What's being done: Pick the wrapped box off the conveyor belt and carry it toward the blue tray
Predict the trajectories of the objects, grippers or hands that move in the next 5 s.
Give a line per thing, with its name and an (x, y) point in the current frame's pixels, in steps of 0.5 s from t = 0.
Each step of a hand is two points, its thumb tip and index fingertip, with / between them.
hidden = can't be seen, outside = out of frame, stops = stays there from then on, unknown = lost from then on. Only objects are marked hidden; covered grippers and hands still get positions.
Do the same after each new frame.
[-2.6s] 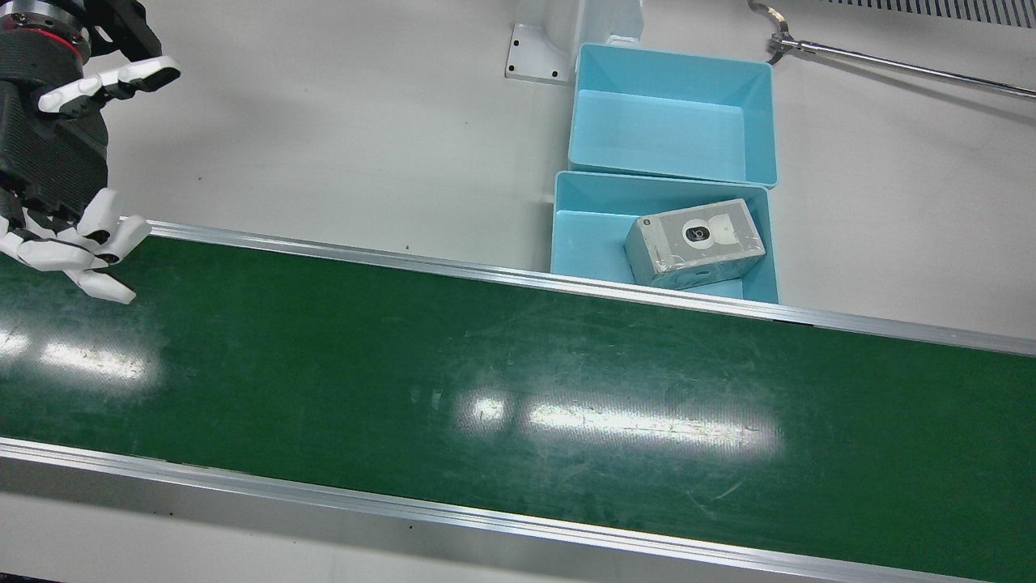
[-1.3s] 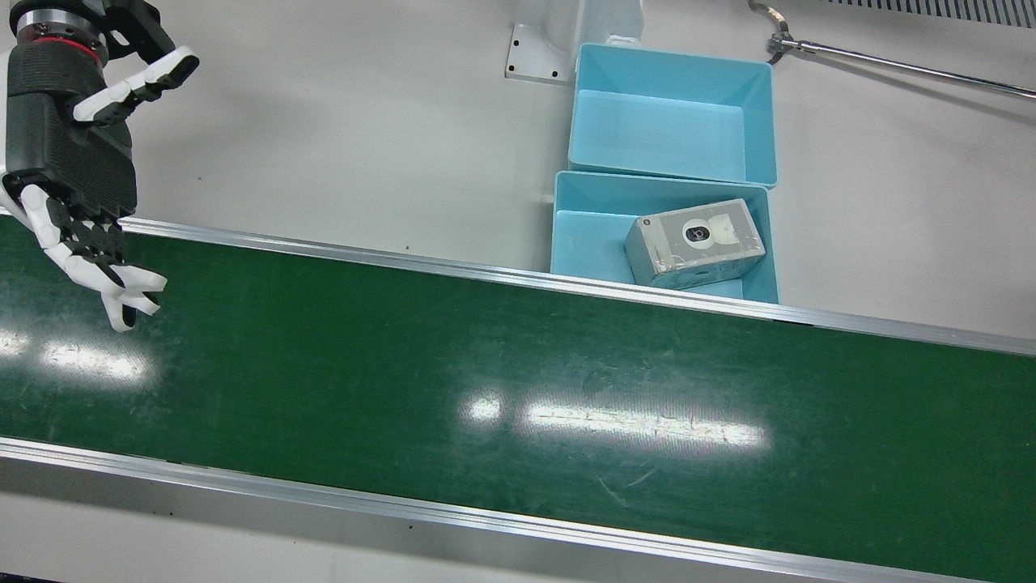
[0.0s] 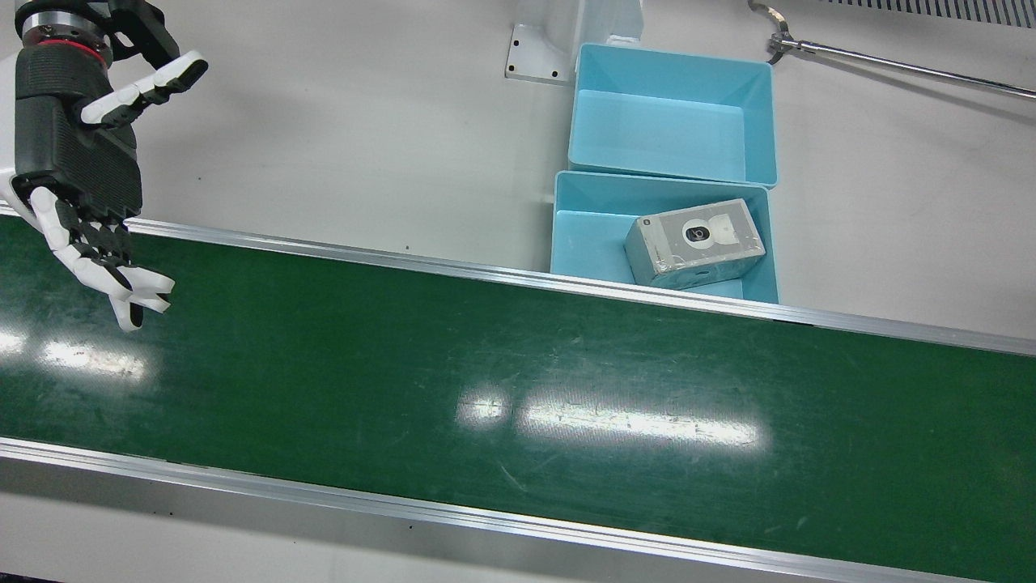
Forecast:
plastic-wrapped gray box: hidden hidden hidden hidden hidden (1028, 451) (1013, 442) (980, 435) (948, 429) (915, 423) (874, 418)
five-fingered robot hand: (206, 63)/(172, 285) (207, 64)/(174, 286) (206, 67)/(175, 289) (205, 70)/(174, 292) (203, 73)/(173, 296) (207, 81)/(180, 297) (217, 94)/(196, 296) (249, 114)/(232, 294) (281, 135)/(267, 291) (312, 155)/(302, 288) (330, 143)/(336, 304)

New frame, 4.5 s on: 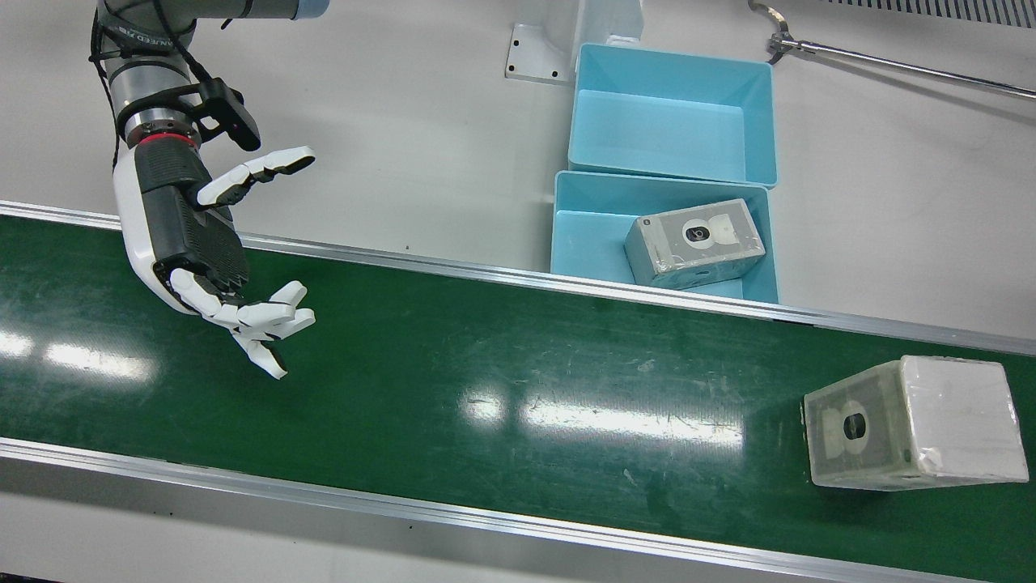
plastic-wrapped gray box: (915, 423) (874, 418) (832, 412) (791, 406) (749, 400) (708, 394) (667, 389) (623, 383) (580, 377) (537, 370) (524, 356)
five-fingered robot hand: (312, 155)/(303, 288) (330, 143)/(336, 304) (344, 172)/(343, 351) (359, 201)/(350, 399) (379, 225)/(365, 433) (410, 234)/(398, 436) (432, 242)/(422, 438) (432, 245)/(422, 439) (452, 255)/(442, 447) (484, 269)/(474, 459) (504, 277)/(506, 435)

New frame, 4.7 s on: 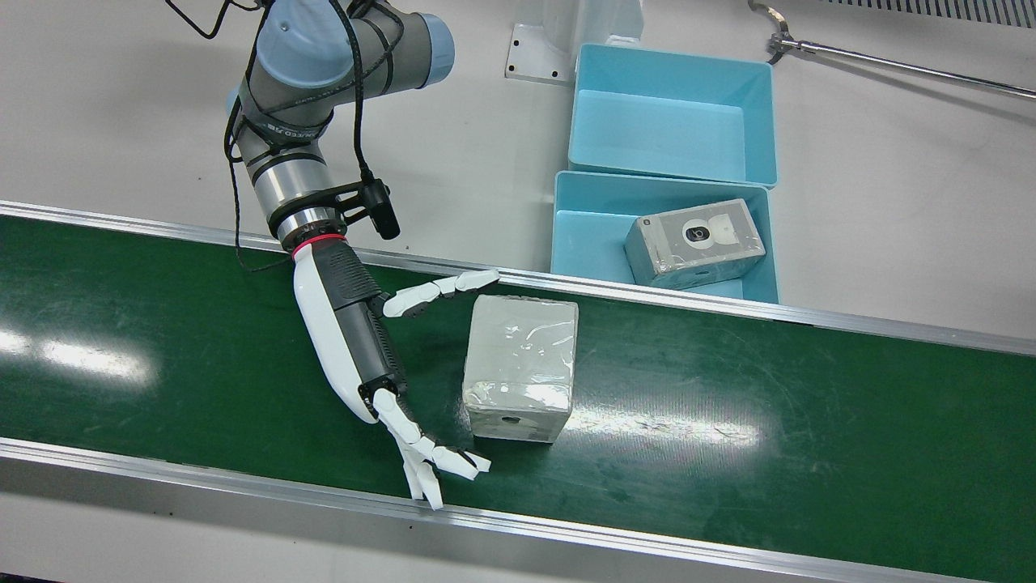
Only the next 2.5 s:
plastic-wrapped gray box: (520, 368) (528, 347) (529, 308) (561, 256) (623, 205) (667, 168)
five-fingered robot hand: (497, 275)/(487, 465) (508, 278)/(520, 414) (531, 242)/(529, 373) (573, 185)/(563, 331) (622, 134)/(634, 281) (657, 99)/(685, 246)

